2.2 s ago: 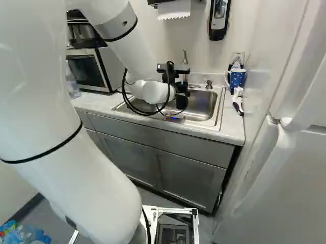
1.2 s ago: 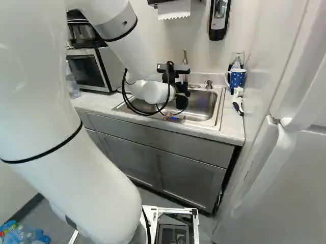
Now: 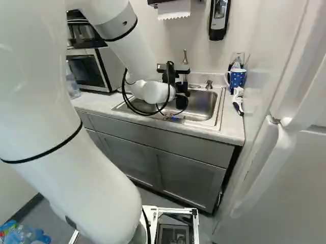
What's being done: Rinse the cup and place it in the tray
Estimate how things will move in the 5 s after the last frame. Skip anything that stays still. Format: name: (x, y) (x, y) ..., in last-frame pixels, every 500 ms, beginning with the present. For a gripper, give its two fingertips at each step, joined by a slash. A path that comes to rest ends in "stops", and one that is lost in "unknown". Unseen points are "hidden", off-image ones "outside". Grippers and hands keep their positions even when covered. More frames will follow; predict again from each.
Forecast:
dark blue cup: (182, 95) (182, 95) (182, 95) (182, 95) (176, 95) (171, 95) (163, 93) (159, 85) (159, 80) (158, 77) (158, 77)
black robot gripper: (176, 92)/(189, 94) (176, 92)/(189, 94) (176, 92)/(189, 94) (176, 92)/(189, 94) (170, 91)/(184, 93) (165, 91)/(178, 93) (157, 89)/(170, 90) (153, 82)/(167, 83) (153, 76)/(166, 77) (152, 74)/(166, 75) (153, 73)/(166, 77)

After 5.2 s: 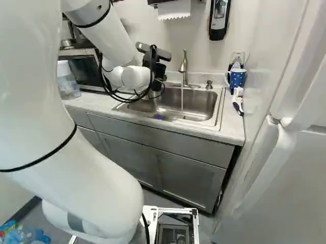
black robot gripper: (153, 73)/(166, 78) (155, 71)/(164, 79) (156, 70)/(163, 80) (157, 69)/(162, 81) (159, 68)/(160, 81) (160, 69)/(159, 82) (161, 69)/(158, 81) (162, 69)/(158, 81) (161, 69)/(158, 81) (160, 69)/(160, 81) (158, 69)/(161, 81)

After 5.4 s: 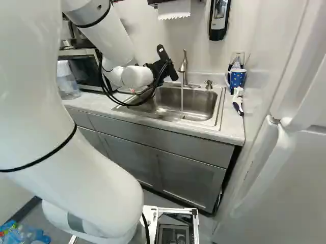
dark blue cup: (159, 75) (159, 75) (158, 76) (158, 77) (158, 77) (158, 77) (153, 72) (145, 68) (139, 68) (136, 70) (135, 74)
black robot gripper: (157, 69)/(162, 81) (155, 70)/(164, 81) (154, 72)/(165, 79) (153, 73)/(166, 77) (152, 74)/(166, 75) (152, 74)/(166, 75) (147, 69)/(160, 70) (140, 65)/(153, 65) (133, 65)/(146, 65) (130, 68)/(143, 68) (129, 72)/(143, 72)

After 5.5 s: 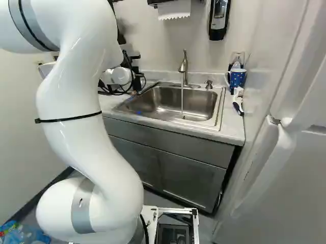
black robot gripper: (129, 76)/(143, 75) (125, 73)/(145, 72) (122, 69)/(146, 68) (121, 64)/(145, 63) (119, 59)/(144, 58) (123, 56)/(149, 55) (129, 53)/(155, 52) (136, 49)/(162, 49) (143, 44)/(169, 44) (151, 41)/(177, 41) (157, 40)/(184, 41)

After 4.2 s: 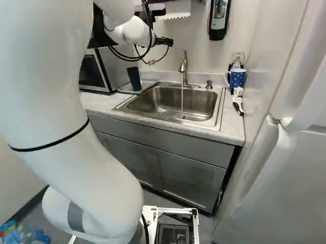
black robot gripper: (146, 42)/(172, 42) (154, 40)/(180, 41) (159, 39)/(186, 40) (161, 38)/(188, 39) (161, 38)/(188, 39) (161, 39)/(188, 40) (161, 40)/(188, 41) (160, 42)/(188, 43) (160, 43)/(187, 44) stops

